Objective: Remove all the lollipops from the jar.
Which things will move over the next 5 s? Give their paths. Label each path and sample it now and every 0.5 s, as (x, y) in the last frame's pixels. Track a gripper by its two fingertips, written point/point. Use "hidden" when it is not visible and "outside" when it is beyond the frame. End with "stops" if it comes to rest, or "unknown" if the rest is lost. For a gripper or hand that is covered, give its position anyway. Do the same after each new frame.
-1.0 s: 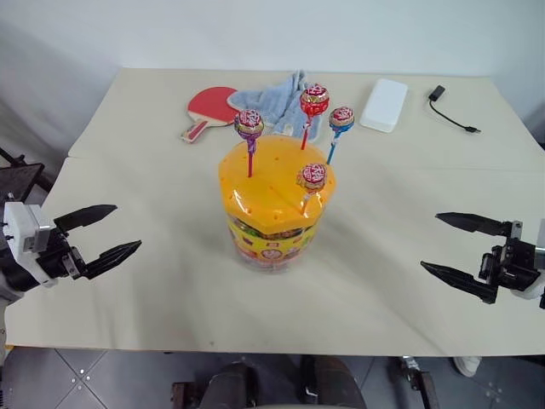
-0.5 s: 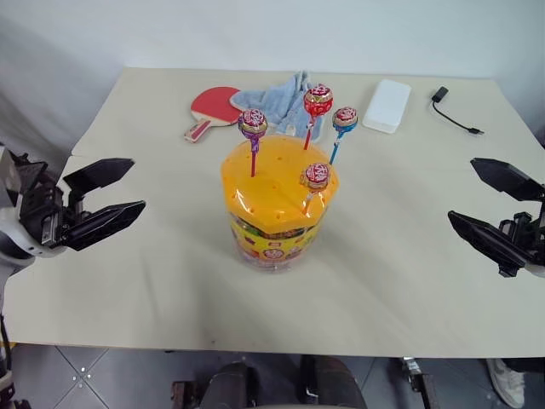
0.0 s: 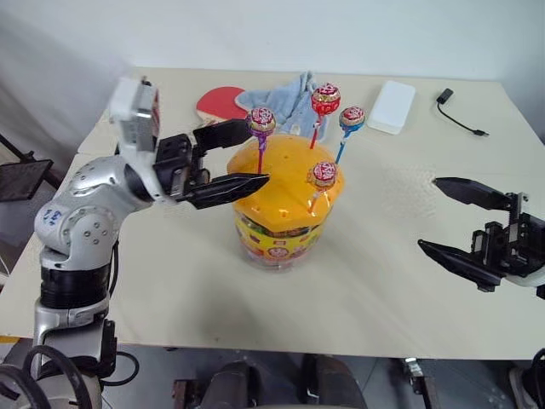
purple lollipop: (261, 136) (269, 135) (131, 126) (139, 250) (147, 257) (148, 254) (145, 243) (147, 241) (150, 241) (148, 241) (140, 243)
orange lollipop: (321, 184) (328, 183) (316, 182) (331, 187) (324, 187) (323, 186) (322, 184) (372, 147) (448, 129) (453, 222) (440, 236)
blue lollipop: (349, 131) (356, 131) (341, 133) (357, 134) (349, 133) (348, 132) (346, 131) (348, 130) (351, 129) (349, 128) (335, 126)
red lollipop: (323, 111) (330, 112) (310, 111) (330, 112) (320, 112) (320, 111) (318, 110) (320, 109) (322, 108) (321, 107) (305, 107)
left gripper: (255, 122)/(270, 177) (277, 151)/(279, 159) (146, 142)/(148, 147) (141, 256)/(143, 258) (111, 251)/(124, 256) (108, 204)/(121, 238) (143, 192)/(150, 236) (156, 189)/(160, 237) (162, 193)/(165, 243) (166, 195)/(169, 245) (153, 183)/(157, 232)
right gripper: (432, 181)/(417, 241) (439, 164)/(424, 228) (421, 175)/(412, 239) (391, 193)/(389, 251) (404, 190)/(398, 244) (391, 184)/(389, 238) (316, 178)/(313, 224) (353, 155)/(350, 167) (435, 138)/(430, 144) (452, 226)/(444, 231) (423, 146)/(408, 174)

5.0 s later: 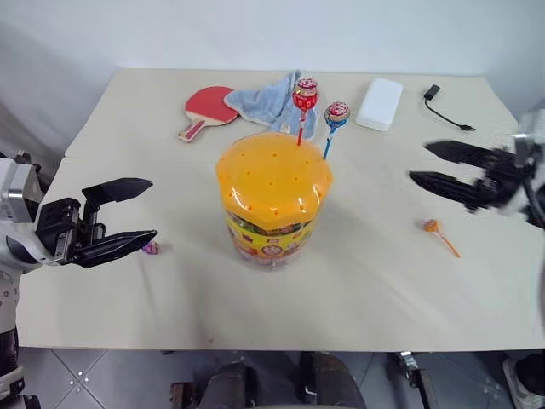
purple lollipop: (140, 243) (145, 240) (142, 242) (145, 241) (149, 239) (138, 242) (140, 241) (143, 239) (149, 238) (155, 237) (149, 239)
orange lollipop: (440, 236) (451, 240) (447, 239) (449, 240) (453, 242) (442, 235) (441, 234) (443, 235) (449, 239) (454, 242) (446, 237)
blue lollipop: (335, 126) (348, 131) (342, 128) (395, 115) (462, 98) (485, 239) (481, 240) (481, 242) (488, 246) (494, 251) (484, 245)
red lollipop: (305, 107) (317, 108) (313, 108) (317, 108) (324, 108) (304, 109) (301, 109) (316, 109) (391, 116) (466, 122) (493, 190)
left gripper: (153, 183)/(157, 232) (150, 181)/(156, 228) (146, 182)/(154, 228) (152, 183)/(158, 230) (158, 183)/(163, 233) (172, 197)/(175, 245) (163, 187)/(167, 235) (159, 180)/(164, 228) (171, 193)/(173, 244) (182, 206)/(182, 259) (192, 219)/(191, 272)
right gripper: (423, 146)/(408, 174) (335, 130)/(330, 142) (364, 142)/(359, 162) (393, 126)/(390, 140) (442, 103)/(440, 107) (477, 240)/(485, 250) (444, 173)/(436, 201) (396, 124)/(381, 161) (432, 129)/(423, 151) (468, 133)/(464, 140) (497, 193)/(485, 201)

